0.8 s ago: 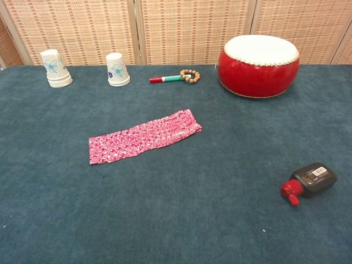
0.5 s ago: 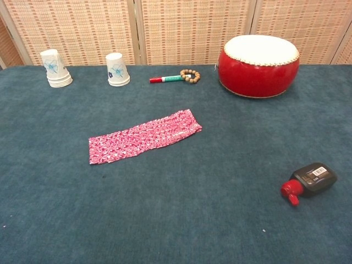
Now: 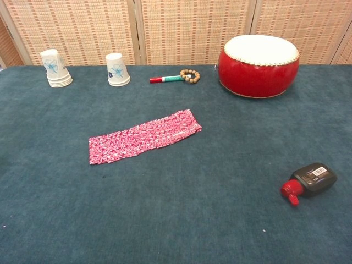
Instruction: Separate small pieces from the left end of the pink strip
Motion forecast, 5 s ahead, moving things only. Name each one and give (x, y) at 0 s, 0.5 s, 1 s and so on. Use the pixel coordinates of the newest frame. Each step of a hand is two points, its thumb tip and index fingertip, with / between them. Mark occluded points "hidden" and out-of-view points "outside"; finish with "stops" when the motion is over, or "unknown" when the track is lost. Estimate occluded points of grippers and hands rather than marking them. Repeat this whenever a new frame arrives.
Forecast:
pink patterned card: (101, 150) (101, 150) (101, 150) (101, 150) (101, 149) (94, 149) (75, 149) (49, 152) (44, 152) (44, 152) hidden
robot hand with orange fingertip: outside outside (28, 154)/(73, 117) (43, 169)/(86, 134) (56, 177)/(100, 142) (51, 182)/(95, 147) (29, 185)/(76, 149) (5, 186)/(41, 149) (25, 167)/(68, 130) (47, 169)/(91, 134) (56, 177)/(100, 143)

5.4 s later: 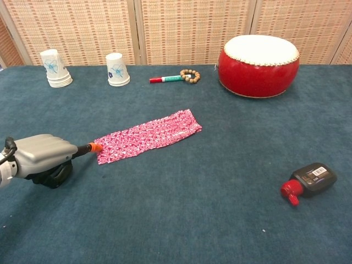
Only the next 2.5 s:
pink patterned card: (107, 150) (92, 161) (92, 161) (91, 161) (75, 173) (53, 191)
robot hand with orange fingertip: (58, 183)/(102, 148) (30, 199)/(83, 161) (23, 200)/(77, 158) (27, 199)/(80, 156) (18, 212)/(69, 170) (0, 226)/(48, 185)

